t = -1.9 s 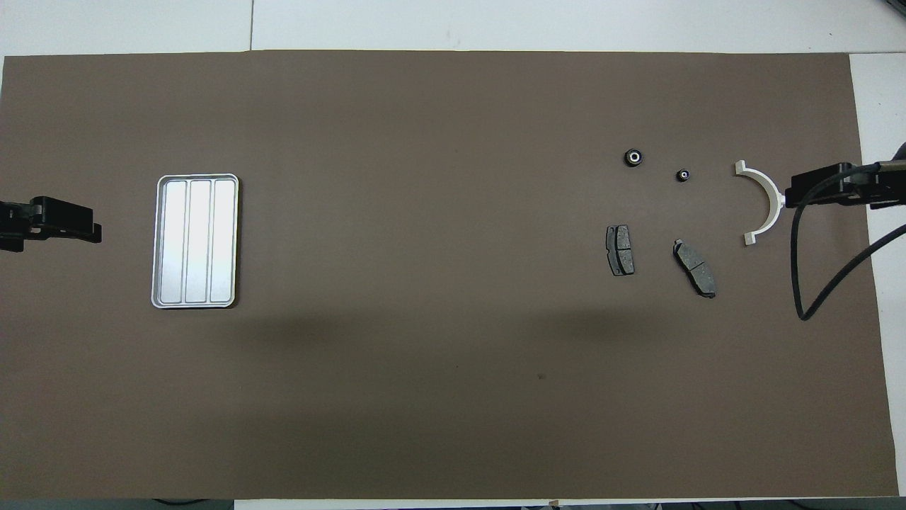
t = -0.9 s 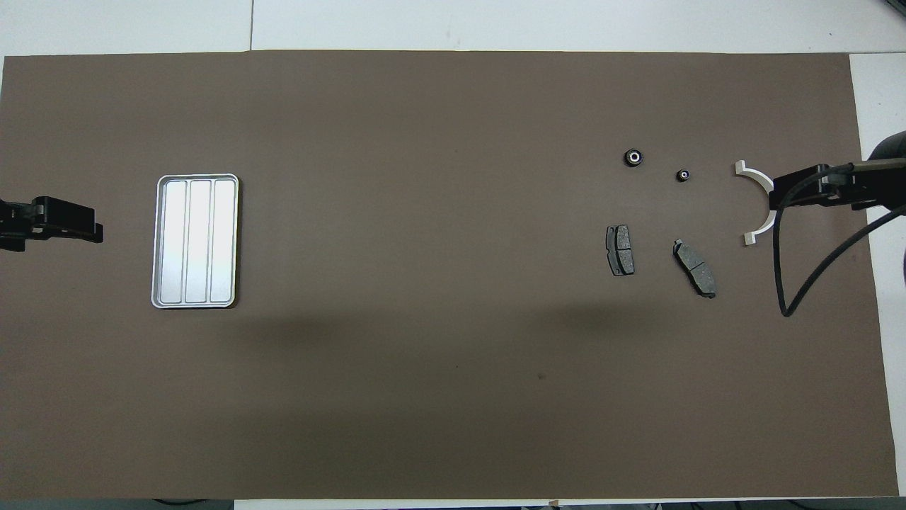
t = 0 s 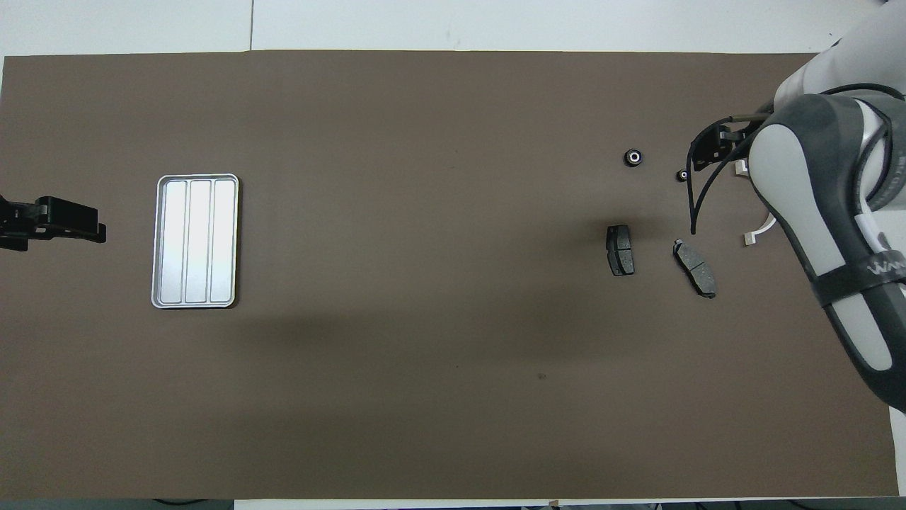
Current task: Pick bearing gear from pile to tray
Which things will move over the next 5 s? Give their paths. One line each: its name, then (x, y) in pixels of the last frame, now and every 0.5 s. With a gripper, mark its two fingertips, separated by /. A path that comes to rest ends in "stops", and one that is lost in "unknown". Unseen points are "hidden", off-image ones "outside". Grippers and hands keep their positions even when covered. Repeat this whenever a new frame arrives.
robot's right gripper: (758, 162)/(698, 163) (699, 149)/(646, 153) (684, 142)/(633, 146) (659, 148)/(611, 151) (660, 153)/(613, 156) (657, 155)/(618, 157) (652, 154)/(622, 156) (645, 154)/(625, 155) (645, 157)/(627, 159) (656, 149)/(635, 151) (582, 166)/(560, 166)

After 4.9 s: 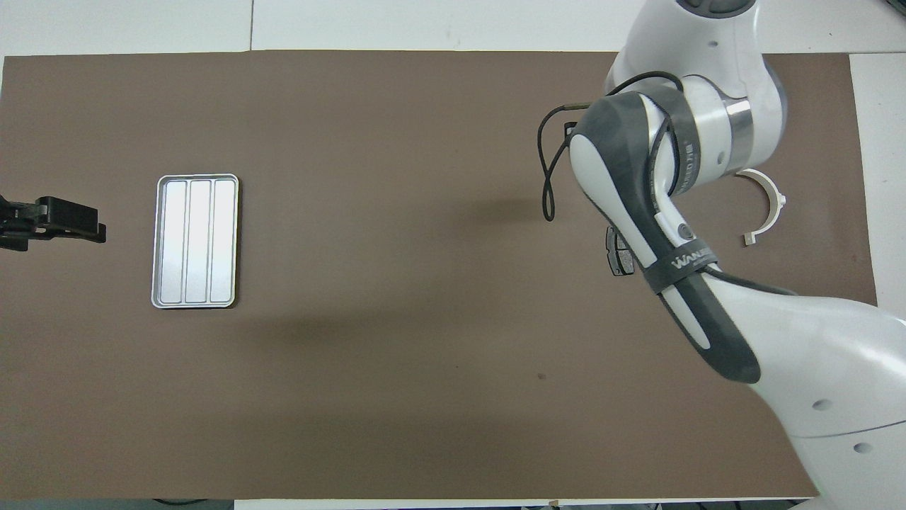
robot's left gripper: (96, 233)/(22, 241) (96, 233)/(22, 241) (96, 233)/(22, 241) (96, 233)/(22, 241) (96, 233)/(22, 241) (96, 233)/(22, 241) (96, 233)/(22, 241) (96, 233)/(22, 241) (123, 229)/(49, 240) (274, 228)/(210, 253) (395, 240)/(349, 266)
robot's right gripper: (603, 160)/(581, 160) (519, 195)/(497, 192) (435, 244)/(415, 235) (397, 269)/(379, 260) (404, 266)/(387, 257) (410, 261)/(394, 254) (411, 260)/(395, 253) (426, 253)/(389, 234) (504, 177)/(448, 160) (622, 122)/(561, 121) (714, 117)/(656, 125)

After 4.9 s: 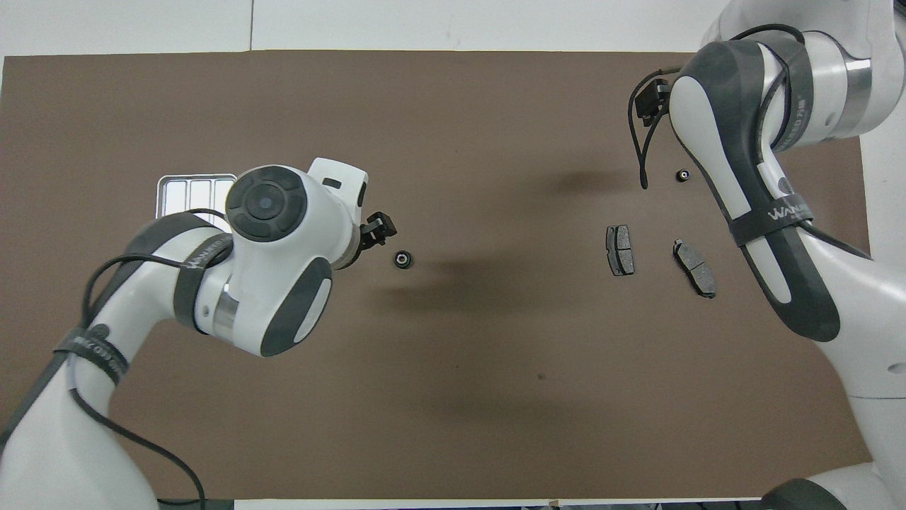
large black bearing gear: (403, 259) hidden hidden hidden hidden hidden (236, 238) (205, 252) (194, 260) stops
robot's left gripper: (371, 234)/(321, 260) (420, 240)/(378, 265) (420, 236)/(379, 262) (416, 242)/(383, 263) (407, 248)/(392, 258) (356, 231)/(340, 241) (237, 230)/(218, 234) (208, 244)/(189, 246) (201, 254)/(183, 256) (203, 259)/(185, 262) (206, 245)/(164, 249)
robot's right gripper: (705, 111)/(646, 118) (717, 131)/(664, 140) (704, 143)/(655, 152) (707, 154)/(659, 163) (710, 159)/(662, 167) (713, 168)/(665, 173) (709, 173)/(665, 177) (704, 174)/(669, 177) (696, 177)/(678, 179) (693, 178)/(681, 179) (690, 172)/(677, 173)

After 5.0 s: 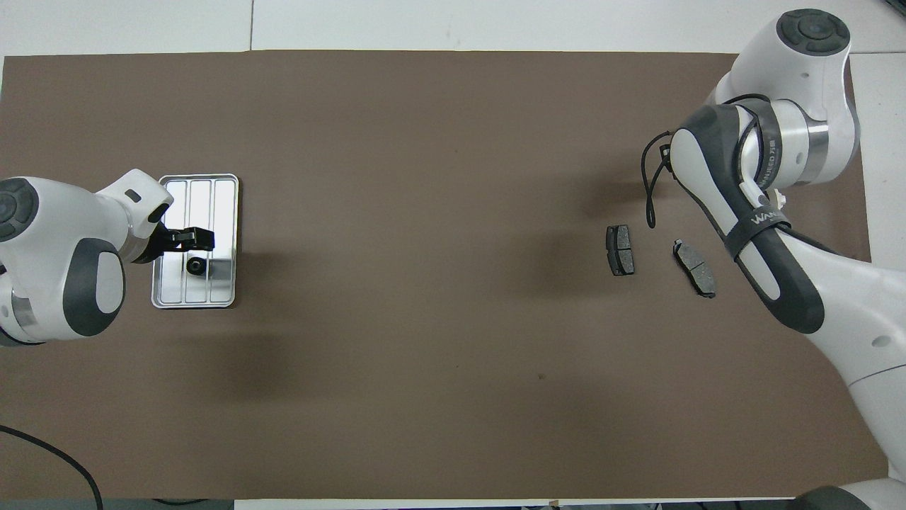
robot's left gripper: (205, 242)/(162, 247) (221, 222)/(172, 234) (245, 230)/(193, 247) (247, 222)/(194, 241) (239, 203)/(186, 223) (226, 190)/(175, 212) (232, 193)/(181, 214) (263, 201)/(212, 221) (385, 233)/(347, 252) (396, 245)/(369, 259) (404, 247)/(381, 260)
robot's right gripper: (689, 171)/(676, 172) (631, 171)/(617, 170) (524, 204)/(510, 200) (427, 246)/(414, 239) (396, 266)/(385, 259) (396, 268)/(386, 262) (400, 266)/(387, 258) (458, 220)/(411, 195) (562, 161)/(499, 143) (696, 126)/(625, 124) (781, 145)/(708, 151)

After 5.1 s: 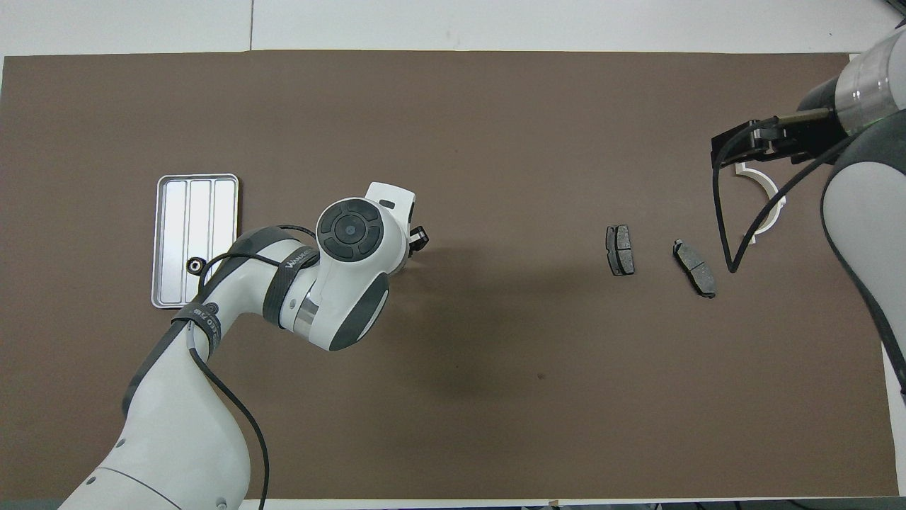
robot's left gripper: (404, 248)/(382, 261) (403, 253)/(386, 263) (365, 240)/(353, 246) (208, 216)/(195, 221) (198, 212)/(186, 215) (198, 214)/(185, 217) (207, 214)/(180, 221) (150, 213)/(91, 231) (111, 239)/(43, 260) (103, 240)/(35, 259) (94, 231)/(23, 248)
robot's right gripper: (791, 154)/(717, 159) (844, 180)/(766, 182) (865, 180)/(785, 183) (865, 180)/(785, 182) (858, 184)/(779, 187) stops

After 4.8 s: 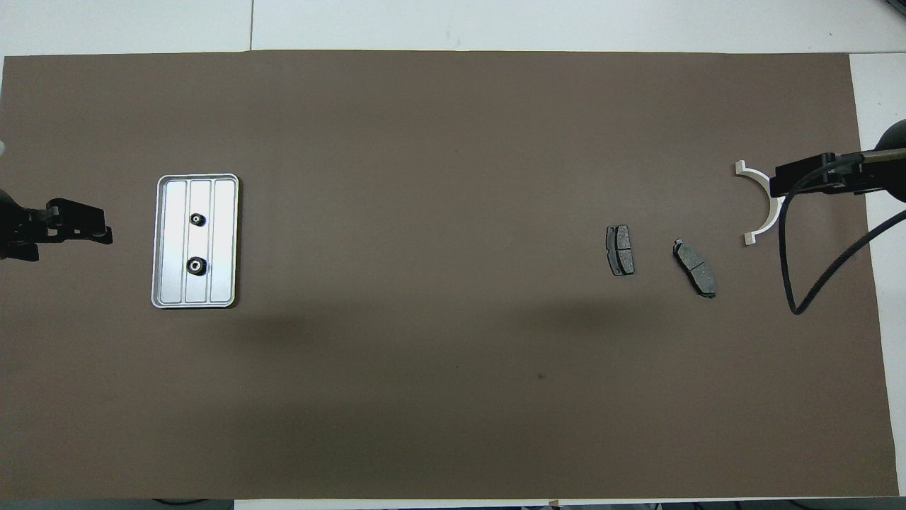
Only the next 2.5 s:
robot's left gripper: (103, 235)/(33, 252) (84, 225)/(11, 242) stops

